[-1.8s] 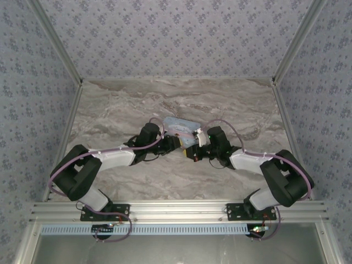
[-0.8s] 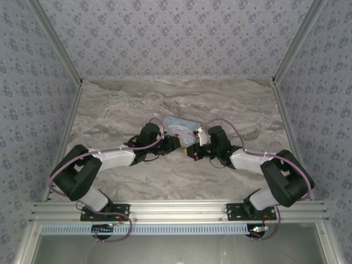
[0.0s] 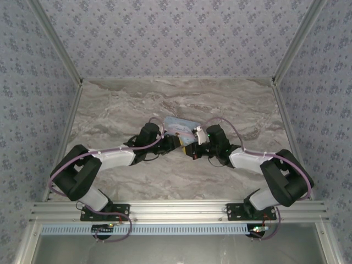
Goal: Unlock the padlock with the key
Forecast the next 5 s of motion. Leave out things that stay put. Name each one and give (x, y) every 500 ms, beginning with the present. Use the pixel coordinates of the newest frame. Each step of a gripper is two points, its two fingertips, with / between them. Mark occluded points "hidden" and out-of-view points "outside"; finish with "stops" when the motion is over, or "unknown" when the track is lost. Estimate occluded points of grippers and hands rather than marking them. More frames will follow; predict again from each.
robot's left gripper: (179, 145)/(182, 143) (179, 143)/(181, 141) (178, 144)/(182, 142) (175, 149)/(183, 144) (173, 150)/(178, 146) (176, 149)/(179, 145) (180, 148)/(181, 146) stops
robot's right gripper: (183, 149)/(183, 149) (182, 146)/(182, 146) (182, 147)/(182, 147) (184, 153)/(184, 153) (182, 153)/(182, 153) (180, 152)/(181, 152) (181, 151)/(181, 151) (181, 150)/(183, 151) (186, 150)/(192, 153) (188, 151)/(203, 145) (189, 163)/(201, 148)

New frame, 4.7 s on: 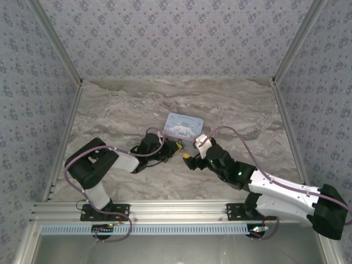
robot's left gripper: (180, 148)/(180, 148) (181, 146)/(181, 146) (182, 146)/(182, 146) (183, 146)/(183, 146) (183, 146)/(183, 146) (183, 145)/(183, 145) (183, 145)/(183, 145) (182, 144)/(182, 144) (182, 145)/(182, 144) (178, 144)/(182, 138) (158, 132)/(166, 124)
robot's right gripper: (186, 154)/(202, 142) (190, 161)/(199, 147) (188, 159)/(193, 149) (185, 152)/(189, 145) (186, 150)/(188, 147) (186, 149)/(188, 147) (186, 148)/(187, 148) (186, 148)/(186, 147) (185, 148)/(186, 148) (187, 149)/(187, 149) (185, 153)/(186, 153)

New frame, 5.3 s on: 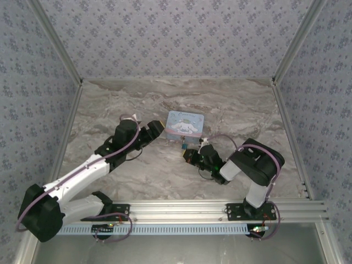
small metal key: (184, 150) (177, 148) (177, 148) (177, 148) (177, 148) (177, 148) (178, 147) (178, 148) (178, 148) (178, 148) (181, 147)
robot's left gripper: (153, 133)/(162, 125) (151, 131)/(162, 122) (154, 126)/(166, 118) (165, 125)/(176, 119) (167, 131)/(175, 127) (166, 136)/(175, 131) stops
robot's right gripper: (184, 153)/(184, 153) (188, 150)/(197, 155) (192, 142)/(204, 147) (187, 139)/(198, 144) (193, 131)/(202, 137) (193, 142)/(201, 143) (185, 143)/(193, 142) (183, 143)/(189, 142) (183, 143)/(187, 142) (184, 143)/(186, 143) (186, 143)/(186, 143)

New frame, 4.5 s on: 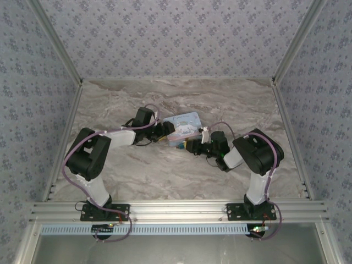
small blue padlock: (181, 145) (184, 144) (186, 143) (189, 142) (197, 149) (200, 159) (200, 171) stops
small metal key: (178, 148) (181, 147) (184, 147) (187, 146) (195, 153) (198, 163) (197, 175) stops
robot's left gripper: (166, 136)/(175, 131) (166, 136)/(174, 131) (166, 136)/(175, 131) (166, 136)/(175, 130) (159, 127)/(171, 121) (140, 133)/(155, 127) (134, 140)/(150, 134) (132, 142)/(148, 136) (122, 141)/(139, 134) (103, 133)/(123, 127) (94, 136)/(115, 132)
robot's right gripper: (184, 143)/(186, 143) (186, 143)/(186, 143) (189, 143)/(189, 143) (193, 140)/(193, 140) (200, 143)/(201, 142) (206, 163)/(206, 163) (204, 171)/(204, 171) (199, 167)/(202, 168) (206, 151)/(214, 152) (222, 143)/(237, 146) (234, 138)/(254, 141)

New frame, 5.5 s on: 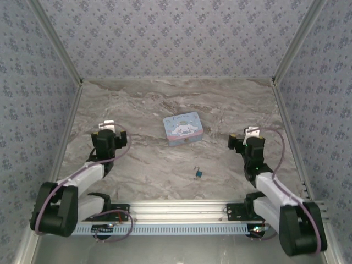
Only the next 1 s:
robot's left gripper: (100, 133)/(120, 131) (104, 128)/(123, 128) (101, 125)/(120, 125)
robot's right gripper: (234, 135)/(254, 137) (233, 131)/(252, 130) (237, 122)/(256, 123)

